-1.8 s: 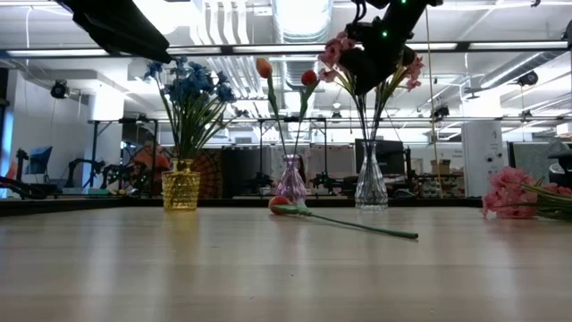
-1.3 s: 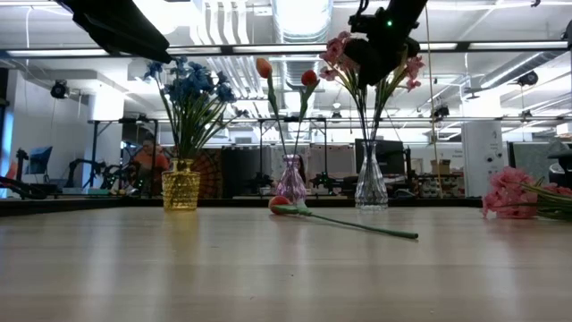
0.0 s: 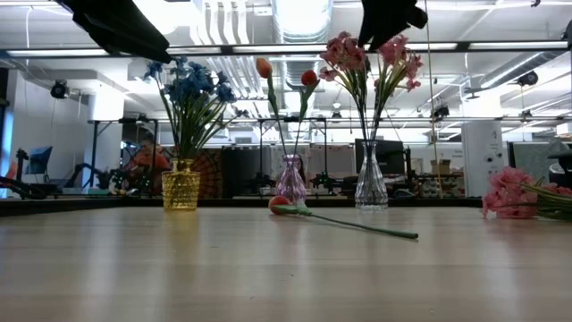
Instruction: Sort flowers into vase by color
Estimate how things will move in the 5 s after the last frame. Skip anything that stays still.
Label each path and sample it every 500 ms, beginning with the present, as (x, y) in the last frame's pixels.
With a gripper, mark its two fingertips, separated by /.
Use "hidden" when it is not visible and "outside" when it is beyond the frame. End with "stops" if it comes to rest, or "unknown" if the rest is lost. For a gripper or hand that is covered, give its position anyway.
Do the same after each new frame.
orange tulip with green stem: (333, 219) (333, 219) (333, 219) (333, 219) (333, 219) (334, 218) (307, 171) (286, 87) (285, 41) (296, 12) (306, 4)
robot's left gripper: (168, 58)/(165, 47) (168, 58)/(165, 47) (169, 57)/(166, 46) (169, 56)/(166, 44) (170, 56)/(167, 44) (170, 56)/(167, 44) (170, 56)/(167, 44) (170, 56)/(167, 44) (170, 55)/(168, 43) outside outside
robot's right gripper: (361, 48)/(370, 52) (357, 32)/(364, 43) (331, 130)/(338, 133) (301, 181)/(310, 182) (297, 205)/(307, 205) (302, 218)/(306, 217) (298, 194)/(298, 194) (275, 81)/(275, 81) (286, 30)/(286, 30) outside outside

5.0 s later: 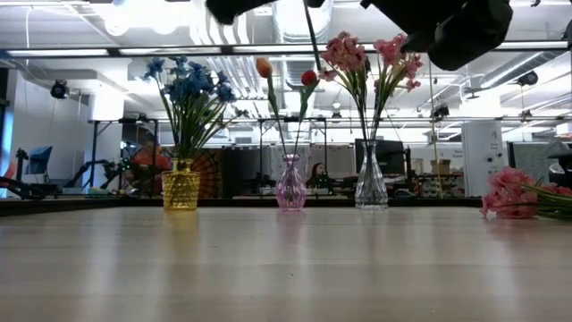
orange tulip with green stem: (306, 4) (307, 4) (290, 3) (278, 8) (266, 13) (254, 18) (256, 15) (258, 11) (258, 11) (278, 8) (283, 23)
robot's left gripper: outside outside outside outside (266, 23)/(266, 23) (266, 26)/(266, 26) (270, 16)/(270, 16) (271, 17)/(271, 17) (271, 19)/(271, 19) (261, 41)/(263, 34) (223, 60)/(222, 55)
robot's right gripper: outside outside outside outside outside outside outside outside outside outside (274, 14)/(275, 15)

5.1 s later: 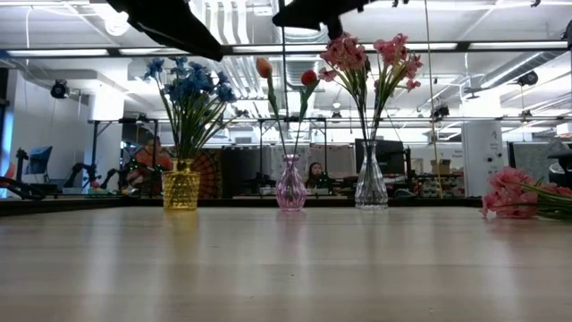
orange tulip with green stem: (282, 27) (284, 32) (285, 37) (280, 61) (279, 68) (280, 74) (280, 80) (281, 89) (280, 119) stops
robot's left gripper: (219, 56)/(217, 50) outside outside outside outside stops
robot's right gripper: (275, 20)/(276, 21) (281, 30)/(282, 30) (275, 17)/(275, 17) (272, 49)/(273, 49) (271, 48)/(272, 48) (272, 56)/(274, 56) (274, 65)/(275, 65) (274, 68)/(278, 68) (270, 65)/(280, 66) (275, 44)/(285, 44) (293, 26)/(301, 29)

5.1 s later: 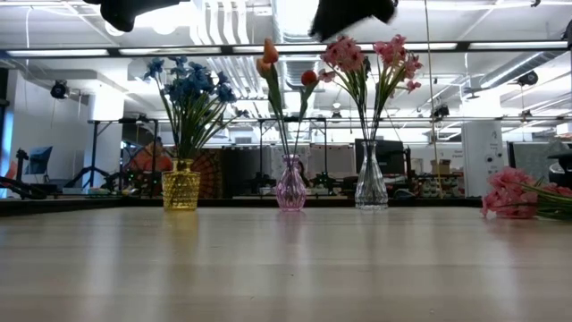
pink flower bunch: (550, 199) (550, 199) (550, 199) (550, 199) (550, 199) (550, 199) (546, 200) (539, 200) (488, 163) (407, 101) (326, 40)
robot's right gripper: (310, 37)/(318, 42) (424, 76)/(433, 76) (485, 97)/(497, 97) outside outside outside outside outside (553, 191)/(555, 191) (358, 70)/(359, 72) outside

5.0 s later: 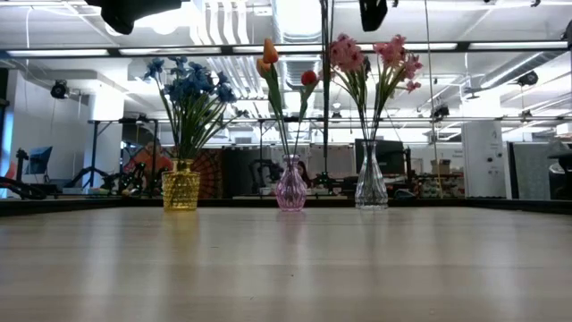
pink flower bunch: (326, 40) (348, 21) (364, 12) (372, 20) (378, 29) (377, 40) (375, 50) (373, 56) (373, 60) (372, 64) (372, 66)
robot's left gripper: (177, 2)/outside outside outside outside outside outside stops
robot's right gripper: outside outside outside outside (375, 8)/(376, 8) (377, 14)/(378, 14) (371, 24)/(371, 25) (369, 32)/(369, 32) (369, 35)/(370, 35) (368, 39)/(369, 39) (368, 40)/(369, 40)

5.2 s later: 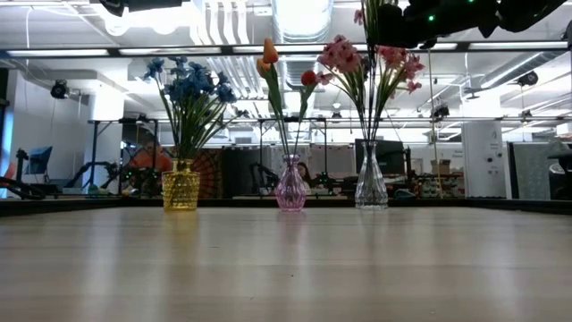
pink flower bunch: (372, 66) (371, 69) (366, 81) (367, 80) (369, 78) (371, 77) (372, 78) (373, 82) (373, 83) (373, 87) (373, 89)
robot's right gripper: (368, 41)/(369, 41) (368, 44)/(368, 44) (360, 61)/(361, 61) (361, 56)/(362, 56) (363, 51)/(364, 51) (366, 51)/(367, 51) (370, 56)/(371, 56) (370, 59)/(371, 59) (371, 60)/(371, 60) (373, 65)/(373, 65) (373, 66)/(373, 66)

